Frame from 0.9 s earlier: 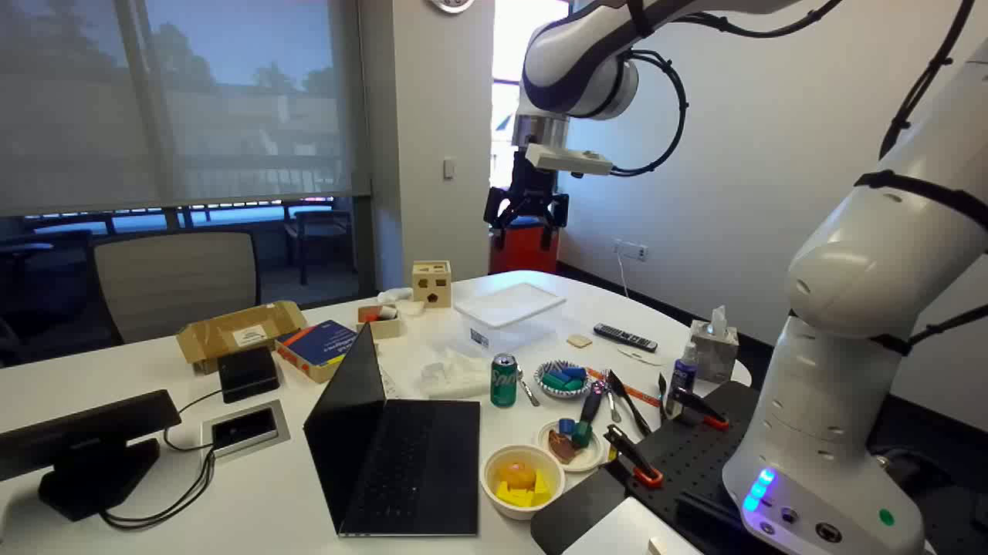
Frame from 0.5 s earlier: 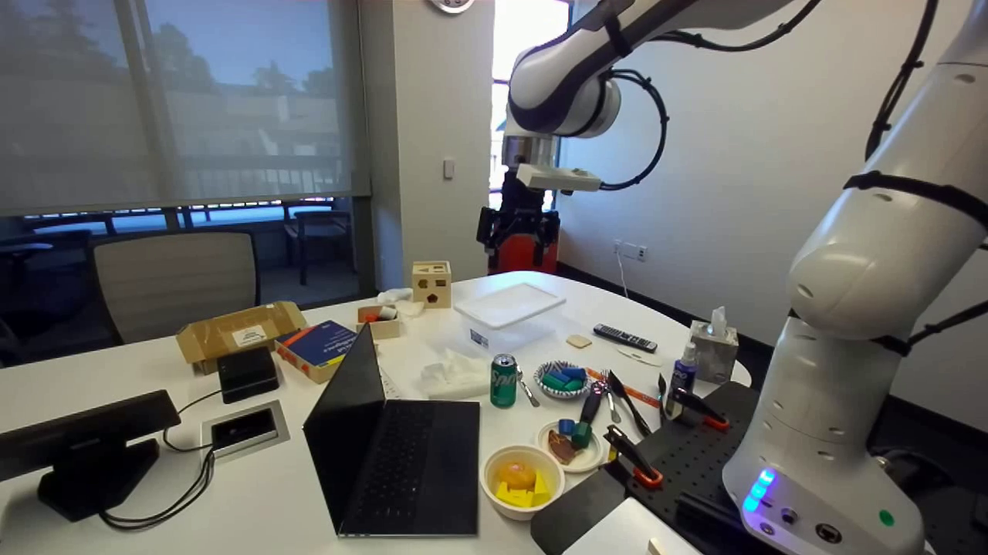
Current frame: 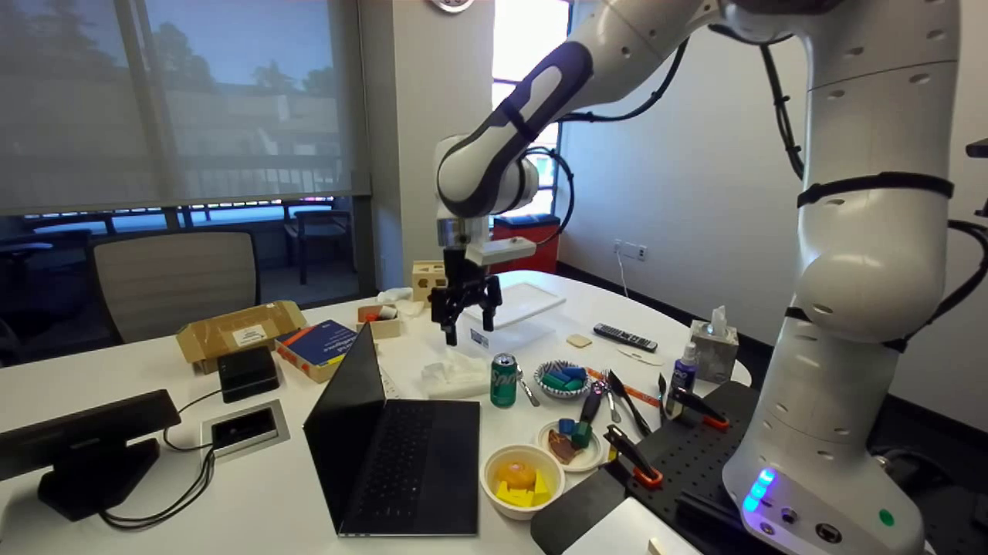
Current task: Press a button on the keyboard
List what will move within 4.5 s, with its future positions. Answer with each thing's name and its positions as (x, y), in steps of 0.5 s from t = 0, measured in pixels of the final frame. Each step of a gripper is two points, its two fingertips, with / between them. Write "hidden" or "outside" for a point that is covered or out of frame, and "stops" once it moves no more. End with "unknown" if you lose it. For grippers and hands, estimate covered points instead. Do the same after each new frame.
gripper: (487, 329)/(454, 342) (429, 377)/(397, 396) (419, 399)/(403, 408) (416, 419)/(415, 419) (417, 432)/(417, 432) (418, 442)/(418, 442) (416, 443)/(415, 443) (415, 437)/(415, 438) (429, 410)/(416, 414) (467, 370)/(431, 377)

